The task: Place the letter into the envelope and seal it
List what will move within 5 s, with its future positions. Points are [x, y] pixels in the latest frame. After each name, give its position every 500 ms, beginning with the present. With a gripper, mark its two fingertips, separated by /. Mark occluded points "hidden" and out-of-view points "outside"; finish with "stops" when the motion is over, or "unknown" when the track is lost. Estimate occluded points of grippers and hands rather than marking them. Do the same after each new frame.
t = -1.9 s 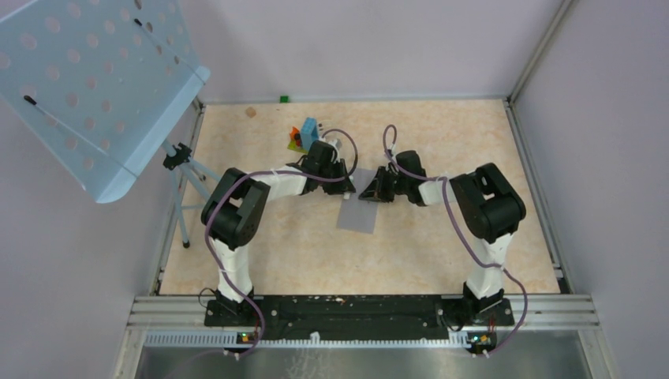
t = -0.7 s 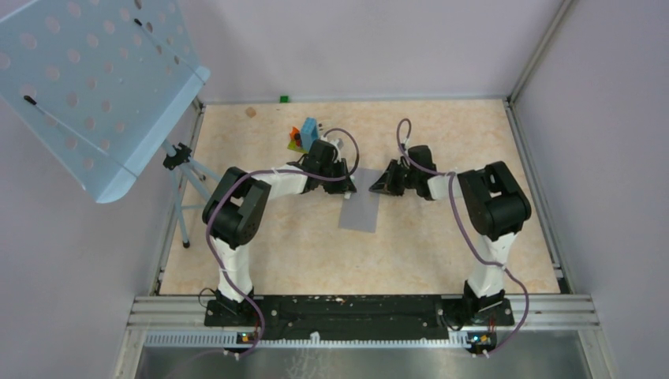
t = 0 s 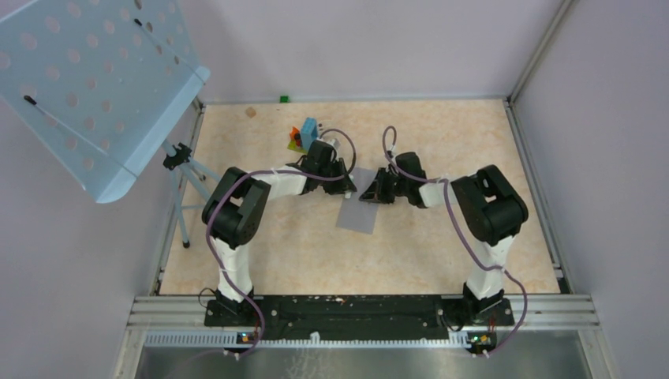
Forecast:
green and white glue stick: [348, 187] [349, 187] [349, 187] [356, 171] [359, 181] [357, 196] [354, 208] [353, 210] [356, 204] [359, 192] [361, 180]
robot's left gripper: [351, 192]/[355, 191] [351, 192]/[355, 190] [351, 191]/[356, 190] [360, 175]/[364, 175] [365, 183]/[366, 187] [363, 203]/[362, 207] [363, 211]/[360, 215] [362, 215]/[360, 219] [363, 214]/[361, 218] [368, 184]/[370, 190] [362, 174]/[365, 179]
robot's right gripper: [360, 199]/[361, 199] [363, 204]/[363, 205] [367, 213]/[367, 213] [379, 161]/[391, 162] [378, 158]/[391, 154] [371, 191]/[377, 177] [366, 200]/[369, 185] [361, 203]/[362, 195] [360, 202]/[362, 195] [364, 171]/[374, 167] [365, 163]/[375, 162]

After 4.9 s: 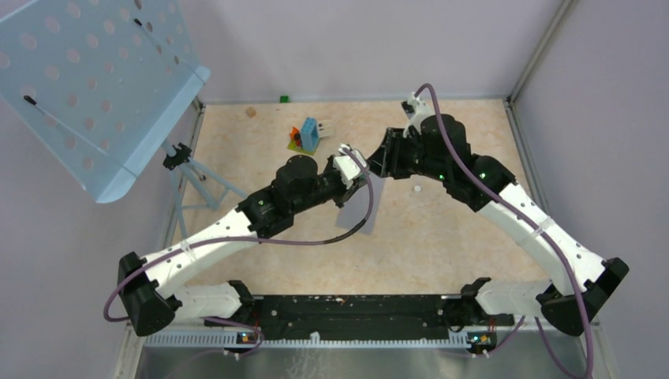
green and white glue stick: [361, 180] [360, 179] [359, 186] [362, 209] [364, 180] [363, 177] [362, 175] [363, 188] [363, 193] [362, 182] [363, 179]
robot's left gripper: [362, 174]/[366, 180] [361, 172]/[365, 178] [367, 183]/[369, 189] [372, 210]/[371, 216] [363, 177]/[367, 182] [357, 168]/[362, 173] [360, 169]/[364, 174] [368, 181]/[371, 187] [369, 200]/[370, 207] [359, 180]/[362, 186] [357, 175]/[361, 181]
robot's right gripper: [365, 163]/[375, 163] [363, 166]/[369, 165] [367, 174]/[369, 173] [370, 201]/[371, 196] [366, 168]/[377, 164] [363, 158]/[372, 158] [362, 160]/[368, 160] [366, 170]/[370, 168] [367, 196]/[371, 184] [367, 163]/[380, 161] [361, 166]/[371, 166]

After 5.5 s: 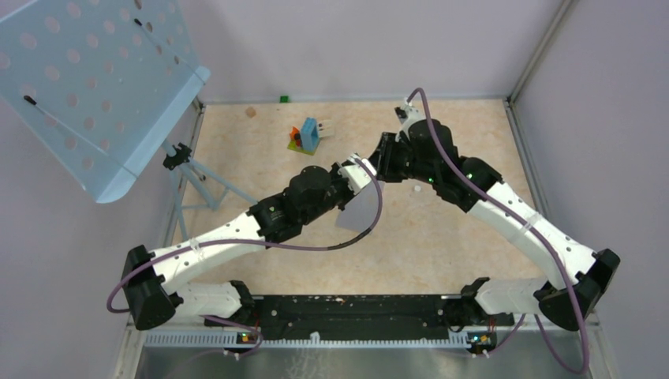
green and white glue stick: [363, 178] [361, 198] [360, 203] [357, 184] [355, 176] [355, 185] [356, 193] [356, 206] [359, 199] [361, 185] [361, 183]
robot's left gripper: [357, 175]/[361, 181] [364, 186]/[367, 192] [369, 211]/[369, 217] [355, 178]/[359, 184] [352, 170]/[356, 175] [352, 170]/[356, 176] [356, 179]/[359, 185] [366, 217]/[366, 222] [362, 192]/[364, 197] [361, 184]/[365, 190] [360, 182]/[364, 188]
robot's right gripper: [361, 168]/[367, 168] [362, 176]/[366, 174] [363, 205]/[367, 192] [363, 166]/[378, 162] [355, 161]/[365, 160] [352, 163]/[360, 163] [356, 170]/[358, 169] [354, 200]/[354, 198] [354, 183]/[366, 171] [356, 177]/[366, 175] [358, 175]/[363, 174]

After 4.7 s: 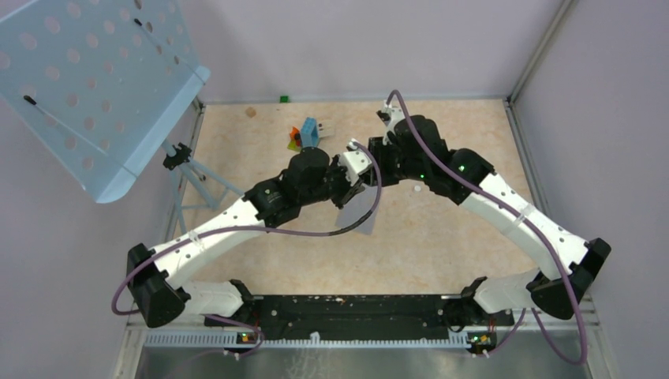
green and white glue stick: [362, 183] [360, 183] [358, 187] [356, 186] [355, 186] [355, 183] [355, 184] [355, 184] [355, 184] [352, 186] [351, 205]
robot's left gripper: [360, 182]/[364, 188] [358, 179]/[365, 189] [359, 178]/[367, 192] [359, 177]/[365, 188] [360, 179]/[366, 191] [363, 183]/[364, 185] [360, 183]/[362, 188] [360, 183]/[362, 187] [359, 181]/[361, 185] [357, 182]/[360, 186] [360, 205]/[360, 209]
robot's right gripper: [357, 176]/[364, 174] [357, 176]/[362, 175] [360, 174]/[365, 173] [358, 174]/[362, 173] [357, 175]/[362, 174] [359, 174]/[364, 174] [360, 173]/[368, 172] [359, 175]/[368, 174] [357, 176]/[367, 174] [359, 175]/[363, 174] [360, 195]/[362, 191]

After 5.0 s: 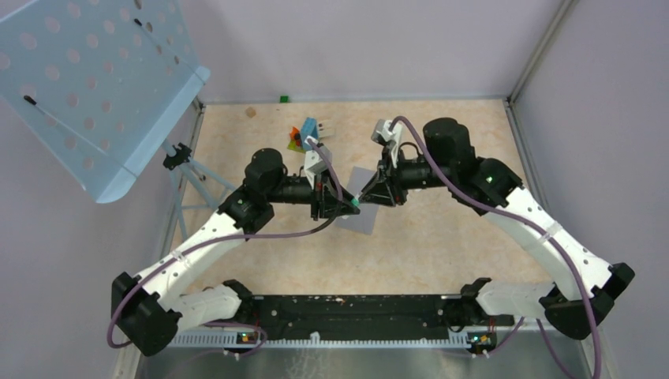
green and white glue stick: [351, 205] [353, 196] [340, 172] [333, 168] [333, 169] [334, 170] [335, 170] [335, 168] [341, 145] [347, 116] [351, 108]
small white cap: hidden [417, 188] [417, 188] hidden hidden [417, 188] [416, 189] [413, 189] [398, 144] [376, 126] [374, 113]
robot's left gripper: [360, 205]/[360, 210] [360, 194]/[361, 198] [343, 170]/[346, 170] [336, 165]/[339, 164] [336, 168]/[339, 167] [337, 169]/[340, 168] [337, 170]/[340, 169] [337, 168]/[340, 167] [344, 144]/[344, 141] [350, 107]/[349, 104] [356, 104]/[354, 101]
robot's right gripper: [360, 196]/[362, 192] [365, 183]/[378, 168] [397, 177]/[411, 176] [412, 187]/[422, 187] [414, 189]/[422, 189] [415, 186]/[420, 186] [415, 187]/[421, 187] [416, 187]/[418, 187] [399, 141]/[401, 141] [376, 124]/[378, 124] [379, 111]/[380, 111]

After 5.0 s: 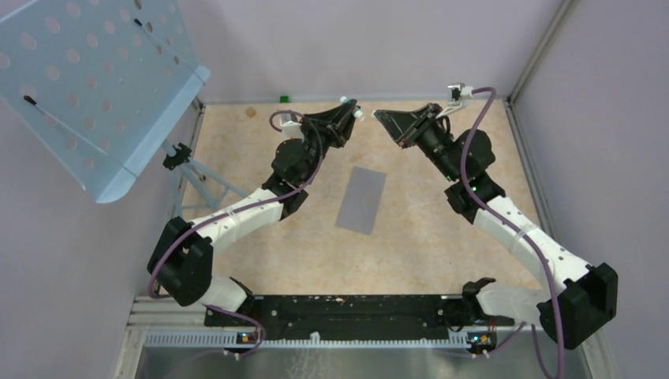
green and white glue stick: [351, 108] [352, 107] [353, 107] [354, 104] [355, 103] [358, 102] [360, 101] [363, 103] [363, 124] [347, 159] hidden
small white cap: [374, 113] [367, 116] [363, 115] [363, 112] [364, 110] [367, 108] [368, 107] [372, 111] [371, 134] [349, 171] hidden
robot's left gripper: [356, 104]/[354, 101] [357, 103]/[355, 100] [358, 104]/[356, 100] [360, 101]/[358, 98] [361, 101]/[359, 97] [366, 101]/[364, 97] [366, 100]/[364, 96] [370, 101]/[369, 98] [366, 113]/[368, 110] [340, 165]/[344, 165] [320, 207]/[324, 207]
robot's right gripper: [379, 111]/[380, 111] [372, 113]/[373, 113] [369, 113]/[370, 113] [369, 110]/[371, 110] [371, 110]/[373, 109] [374, 108]/[376, 108] [372, 107]/[374, 107] [369, 111]/[386, 110] [395, 138]/[422, 139] [387, 162]/[415, 162] [381, 181]/[407, 181]

